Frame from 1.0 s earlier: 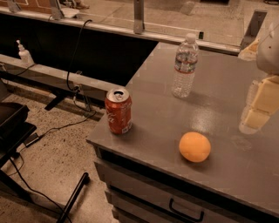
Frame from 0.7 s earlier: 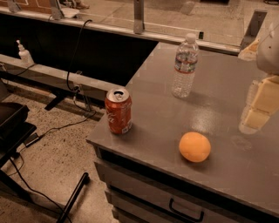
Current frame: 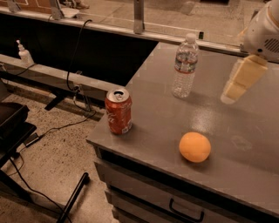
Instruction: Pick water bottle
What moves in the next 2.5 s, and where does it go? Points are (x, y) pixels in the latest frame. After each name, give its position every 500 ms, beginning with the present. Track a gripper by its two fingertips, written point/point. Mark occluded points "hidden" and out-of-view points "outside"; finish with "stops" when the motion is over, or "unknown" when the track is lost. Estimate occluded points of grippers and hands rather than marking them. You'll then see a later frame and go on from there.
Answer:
clear plastic water bottle: (185, 68) (185, 68) (185, 68) (185, 68) (185, 65) (184, 60)
robot gripper: (226, 101)/(236, 38) (209, 83)/(222, 32) (194, 78)/(206, 36) (182, 73)/(191, 40) (177, 63)/(184, 39) (177, 52)/(182, 34)

